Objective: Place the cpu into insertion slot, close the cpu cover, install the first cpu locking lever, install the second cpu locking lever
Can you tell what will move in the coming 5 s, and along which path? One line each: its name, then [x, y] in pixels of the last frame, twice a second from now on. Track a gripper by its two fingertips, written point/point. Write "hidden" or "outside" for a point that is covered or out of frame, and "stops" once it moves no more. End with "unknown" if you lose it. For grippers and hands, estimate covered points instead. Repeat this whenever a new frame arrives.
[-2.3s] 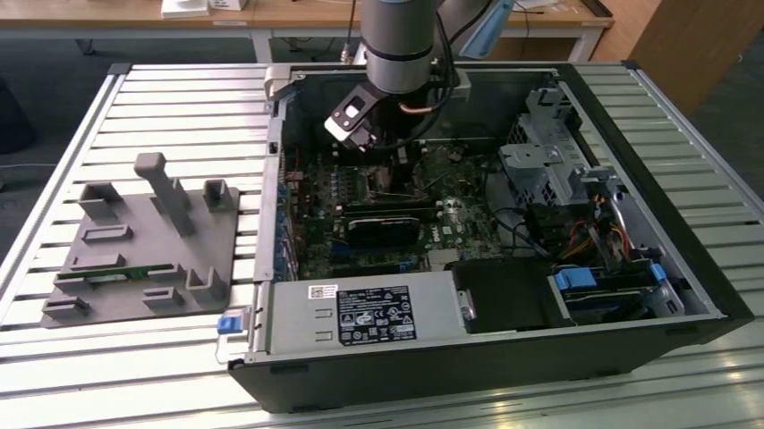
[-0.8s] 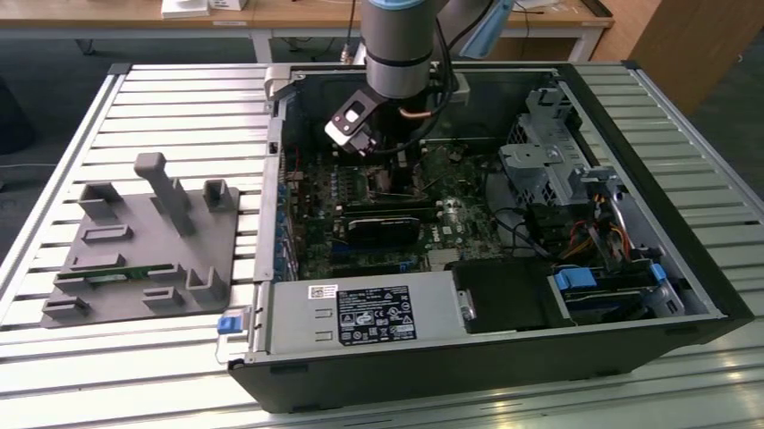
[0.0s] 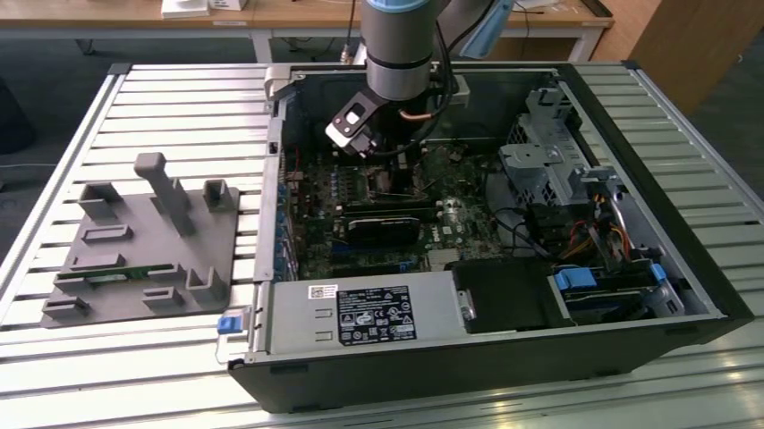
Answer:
gripper: [395, 202]/[391, 181] [395, 202]/[391, 181] [395, 202]/[391, 181] [396, 204]/[391, 177] [396, 204]/[391, 177] [396, 200]/[391, 173] [396, 195]/[392, 174] [394, 190]/[392, 178] [394, 185]/[393, 182] stops

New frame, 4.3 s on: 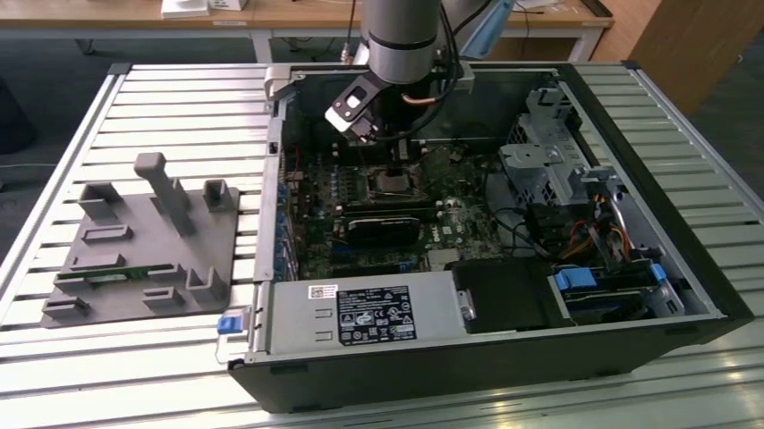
gripper: [393, 183]/[393, 182] [393, 182]/[393, 182] [394, 181]/[393, 180] [394, 179]/[394, 178] [394, 176]/[394, 175] [395, 171]/[395, 170] [395, 166]/[395, 166] stops

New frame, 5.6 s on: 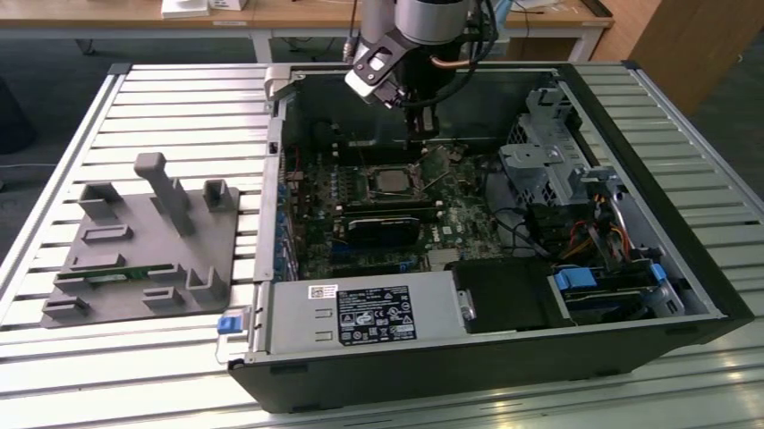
gripper: [411, 159]/[411, 158] [417, 159]/[417, 158] [424, 159]/[424, 158] [431, 159]/[430, 159] [433, 160]/[433, 160] [436, 161]/[436, 160] [442, 161]/[442, 160] [445, 160]/[445, 159] [449, 160]/[449, 160] [453, 160]/[452, 159] [457, 160]/[457, 159]

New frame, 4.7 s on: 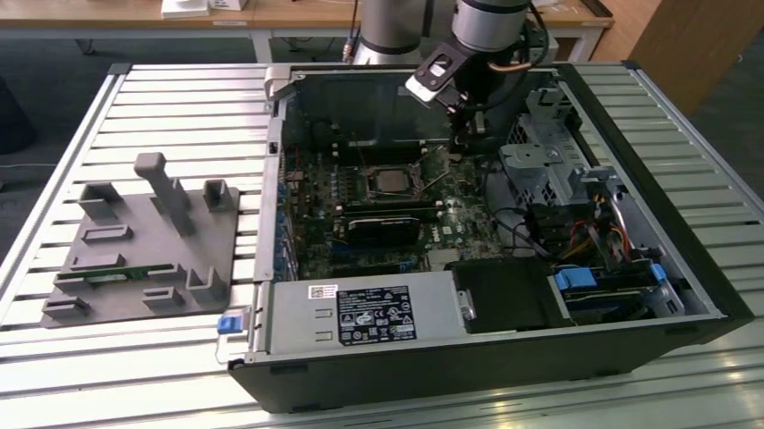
metal CPU socket cover: [433, 168] [433, 168] [433, 168] [433, 168] [432, 167] [429, 166] [426, 164] [423, 163] [421, 162] [418, 162] [410, 166]
gripper: [454, 160]/[454, 159] [458, 161]/[458, 160] [459, 163]/[459, 162] [457, 165]/[457, 165] [452, 166]/[452, 166] [447, 167]/[447, 166] [442, 168]/[441, 167] [437, 168]/[437, 168] [432, 169]/[432, 169] [428, 170]/[427, 169] [425, 171]/[425, 170]

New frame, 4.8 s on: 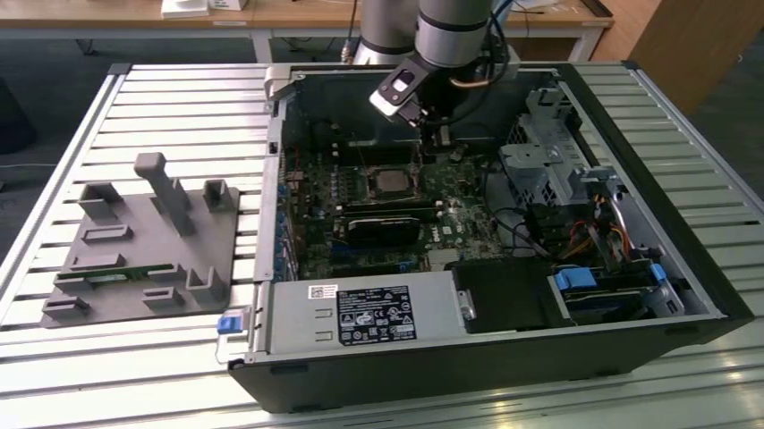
metal CPU socket cover: [415, 162] [401, 173] [393, 179] stops
gripper: [426, 170]/[426, 170] [424, 171]/[424, 170] [423, 173]/[423, 172] [416, 174]/[416, 174] [410, 176]/[410, 176] [408, 181]/[408, 180] [403, 182]/[402, 181] [398, 183]/[398, 182] [397, 186]/[397, 185] [391, 186]/[391, 186] [385, 187]/[385, 186]

